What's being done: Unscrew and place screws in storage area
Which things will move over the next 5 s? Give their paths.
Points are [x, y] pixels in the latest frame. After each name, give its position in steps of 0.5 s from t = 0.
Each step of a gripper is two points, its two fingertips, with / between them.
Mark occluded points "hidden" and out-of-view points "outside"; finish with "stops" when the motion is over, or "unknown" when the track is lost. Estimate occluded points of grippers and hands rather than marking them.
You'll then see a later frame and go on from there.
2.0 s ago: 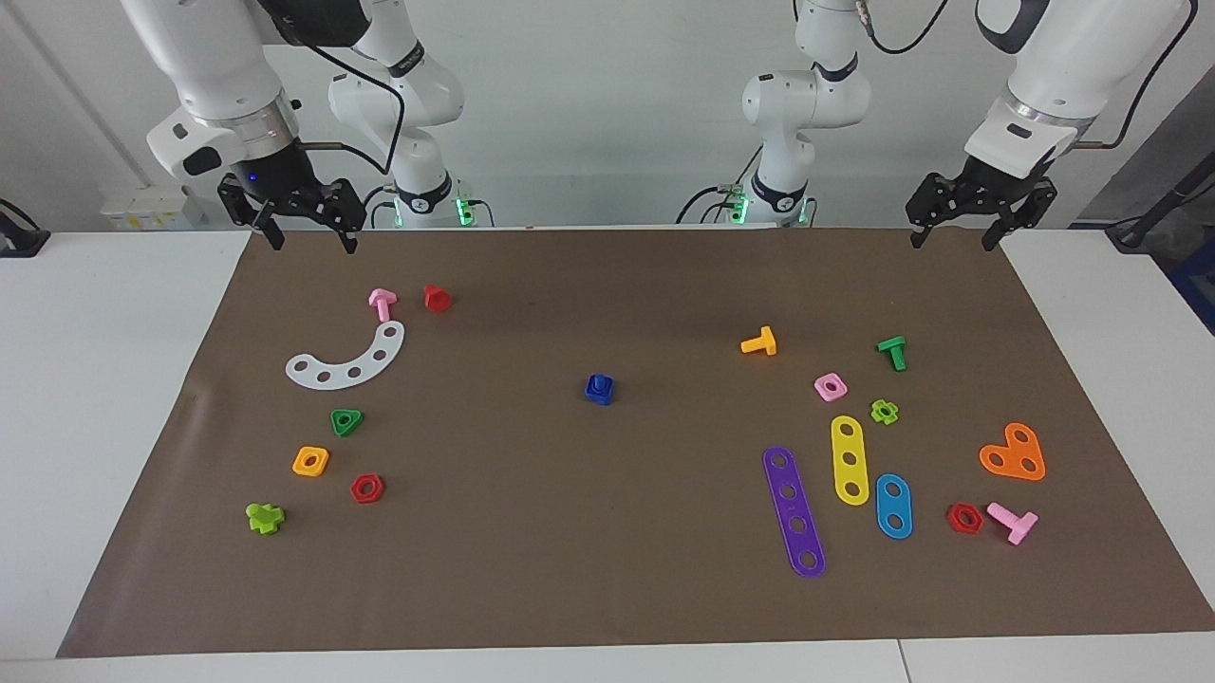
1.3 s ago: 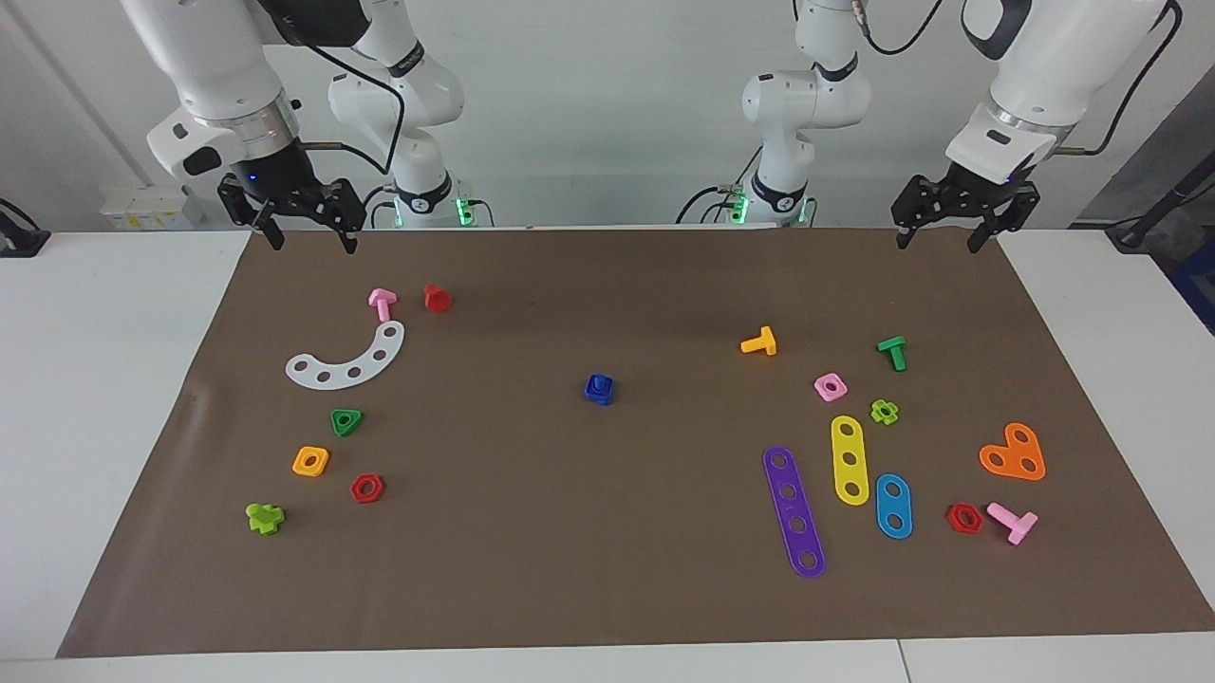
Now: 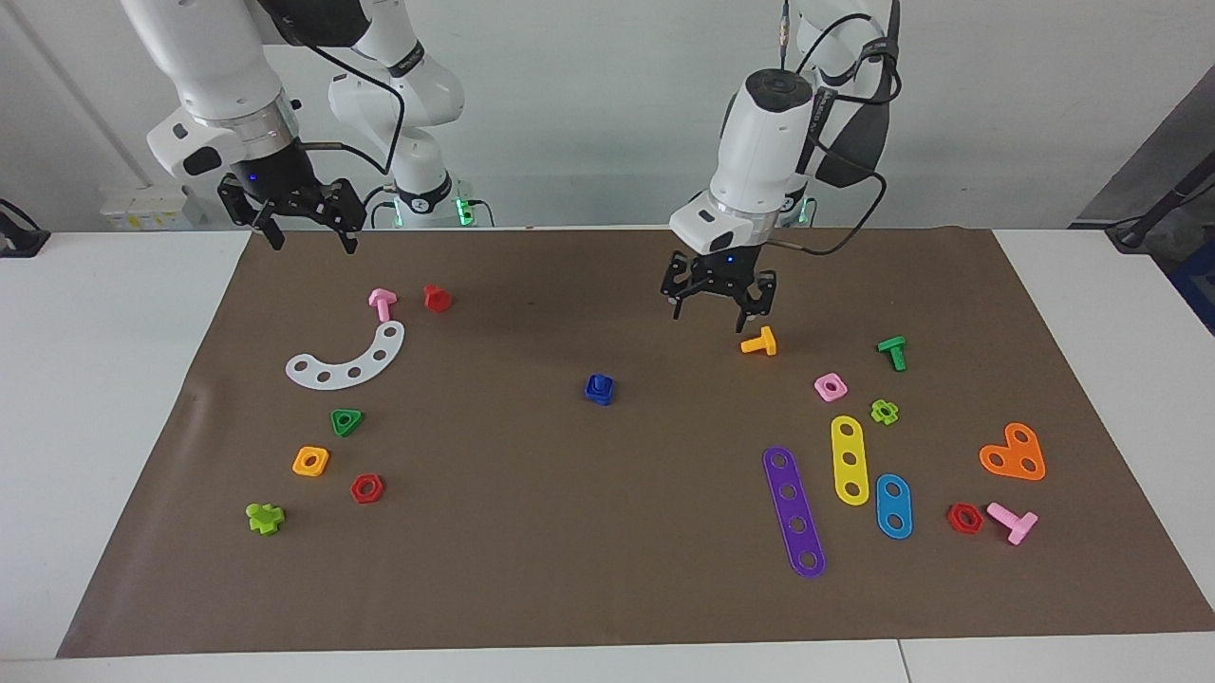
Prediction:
blue square nut: [600, 385] [600, 385] [600, 385] [600, 385] [599, 385] [596, 386] [594, 387] [598, 385] [609, 378] [686, 400] [736, 399]
robot's left gripper: [662, 328]/[717, 340] [618, 345]/[668, 358] [592, 365]/[638, 375] [574, 367]/[617, 377] [580, 373]/[612, 381] [585, 377]/[608, 383] [584, 379]/[607, 384] [588, 374]/[612, 379] [604, 368]/[629, 372] [667, 389]/[693, 392] [743, 392]/[768, 395]

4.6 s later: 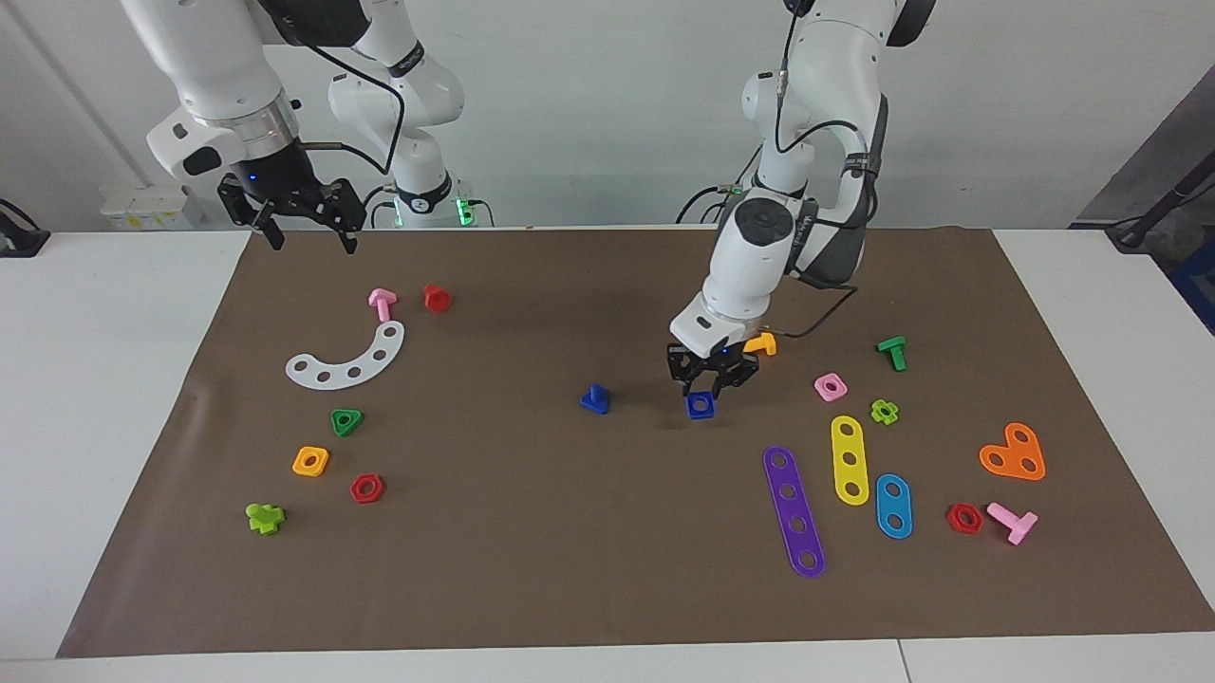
blue square nut: [701, 404] [744, 398] [772, 395] stops
robot's left gripper: [684, 393]/[710, 395] [750, 390]/[775, 392] [759, 380]/[799, 385] [805, 362]/[863, 365] [899, 305]/[968, 310] [952, 255]/[1024, 260] stops
robot's right gripper: [282, 244]/[350, 248] [282, 244]/[350, 248] [282, 244]/[350, 248] [282, 244]/[350, 248] [282, 244]/[350, 248] [282, 244]/[350, 248] [282, 247]/[351, 250] [452, 323]/[514, 322] [575, 385]/[629, 382] [581, 403]/[620, 402] [586, 401]/[608, 401]

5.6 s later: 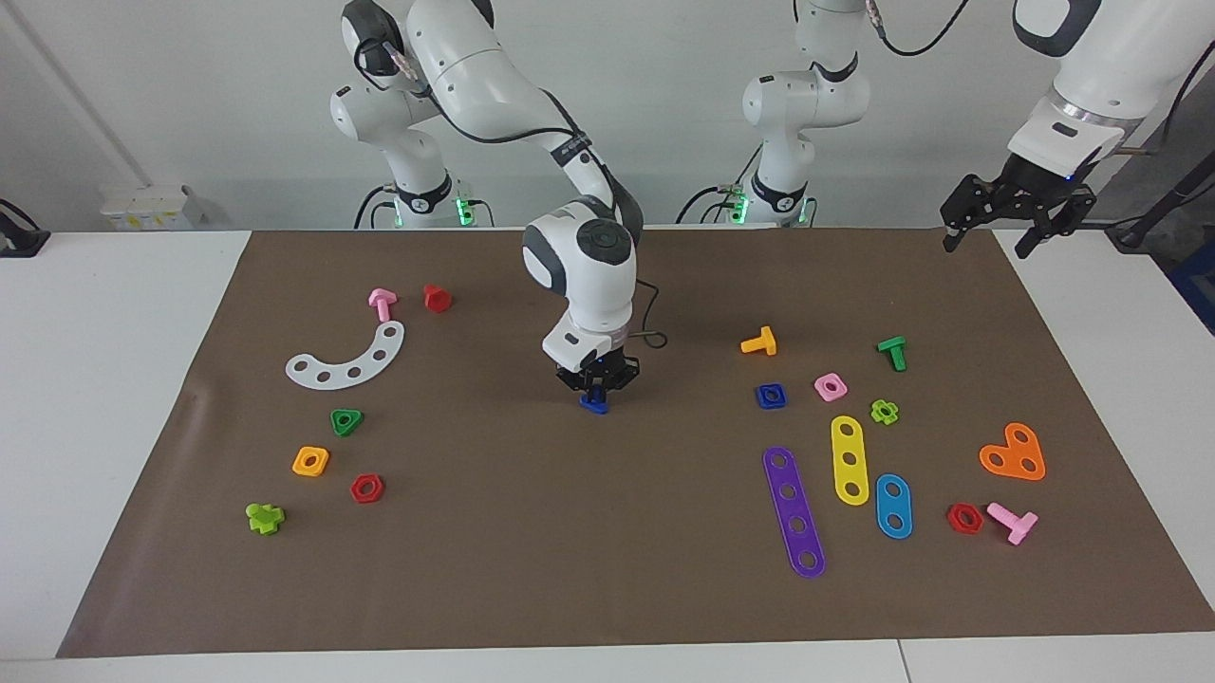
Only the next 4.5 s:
blue screw: [594, 400] [574, 400] [547, 385] [426, 417] [405, 414] [390, 417] stops
robot's right gripper: [591, 400]/[601, 400] [569, 400]/[581, 401] [504, 393]/[516, 393] [415, 418]/[426, 418] [397, 413]/[408, 413] [381, 417]/[398, 417] [328, 383]/[388, 388] [263, 285]/[328, 295] [263, 217]/[334, 218] [273, 227]/[344, 230]

